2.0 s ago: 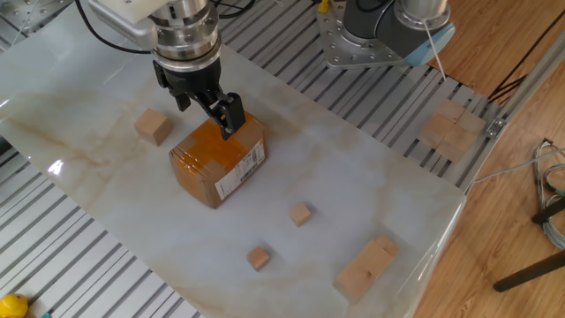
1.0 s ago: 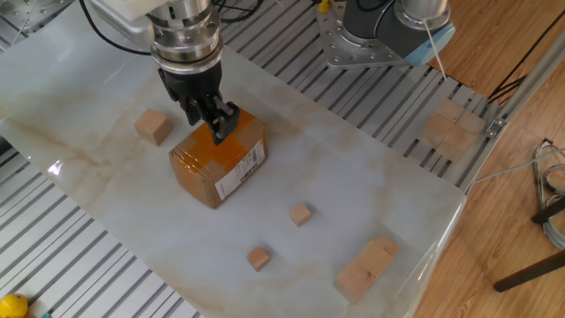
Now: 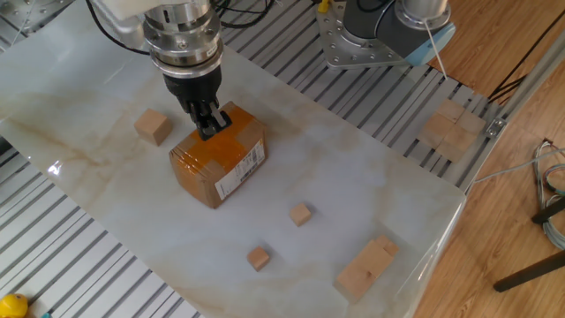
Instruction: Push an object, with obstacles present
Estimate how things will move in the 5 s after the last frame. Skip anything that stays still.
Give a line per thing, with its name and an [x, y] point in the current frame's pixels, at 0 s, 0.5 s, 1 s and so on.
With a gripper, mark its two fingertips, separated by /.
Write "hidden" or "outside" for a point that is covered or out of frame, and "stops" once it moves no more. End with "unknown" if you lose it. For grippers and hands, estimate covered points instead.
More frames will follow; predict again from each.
gripper: [207, 134]/[206, 133] [206, 132]/[206, 131] [199, 136]/[198, 136] [200, 135]/[200, 134] [198, 136]/[198, 136] [199, 142]/[198, 141] [204, 141]/[203, 140] [211, 141]/[210, 141] [211, 137]/[211, 137] [215, 141]/[214, 141] [241, 160]/[240, 160]

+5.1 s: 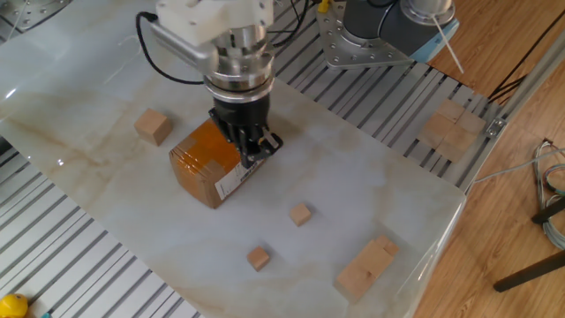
gripper: [248, 162]/[247, 161] [265, 159]/[264, 158] [284, 166]/[283, 165] [296, 179]/[291, 175] [297, 183]/[292, 180] [310, 190]/[300, 181] [313, 190]/[308, 186] [312, 195]/[307, 190] [316, 194]/[310, 190] [317, 191]/[311, 186] [315, 200]/[310, 194]

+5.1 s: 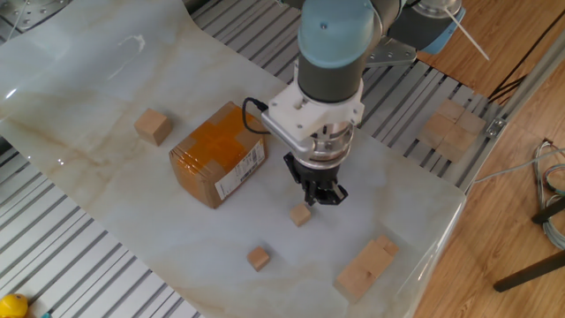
small light wooden cube: [300, 214] [300, 214] [300, 214] [300, 214] [298, 215] [293, 218] [288, 221] [283, 223] stops
gripper: [315, 201]/[310, 195] [317, 204]/[312, 199] [316, 204]/[311, 199] [315, 205]/[311, 201] [314, 208]/[309, 203] [309, 210]/[304, 206] [301, 213]/[296, 209] stops

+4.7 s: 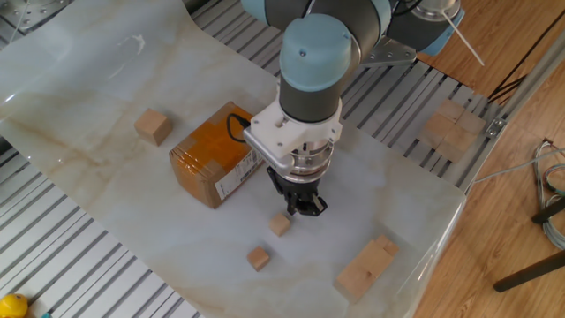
small light wooden cube: [280, 224] [280, 224] [280, 224] [280, 224] [274, 226] [261, 231] stops
gripper: [296, 212]/[292, 208] [296, 218]/[292, 214] [297, 223]/[292, 219] [299, 218]/[295, 214] [292, 221]/[288, 217] [275, 224]/[271, 219] [273, 224]/[269, 220] [279, 219]/[275, 215] [277, 222]/[273, 218] stops

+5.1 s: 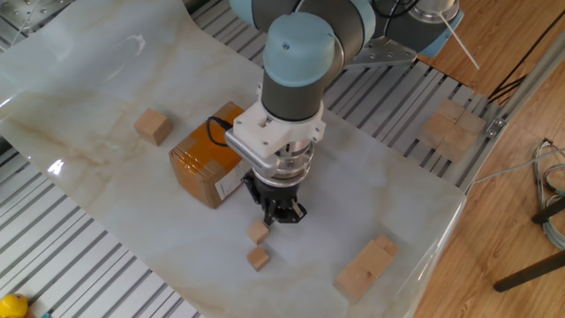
small light wooden cube: [258, 232] [257, 233] [235, 245] stops
gripper: [272, 222]/[268, 218] [266, 228]/[262, 225] [261, 225]/[257, 221] [262, 221]/[257, 217] [262, 223]/[258, 219] [261, 222]/[257, 219] [264, 223]/[261, 220] [263, 224]/[260, 222] [255, 231]/[253, 229] [252, 236]/[249, 234] [248, 240]/[245, 238]

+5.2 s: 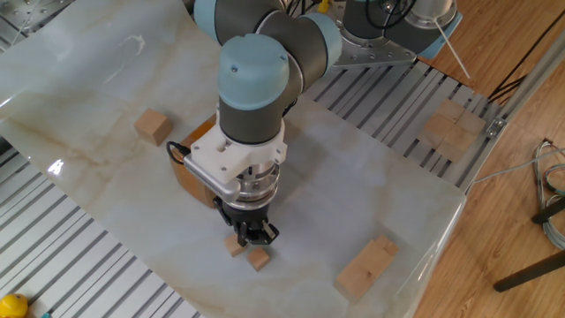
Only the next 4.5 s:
small light wooden cube: [235, 245] [235, 245] [235, 245] [235, 245] [233, 245] [222, 249] [212, 254] [207, 255] [209, 254] [211, 251]
gripper: [245, 242]/[243, 240] [245, 241]/[242, 239] [248, 237]/[246, 236] [252, 235]/[250, 233] [252, 237]/[250, 235] [238, 242]/[235, 240] [216, 247]/[214, 245] [212, 246]/[209, 245] [214, 244]/[211, 243] [217, 243]/[214, 241]

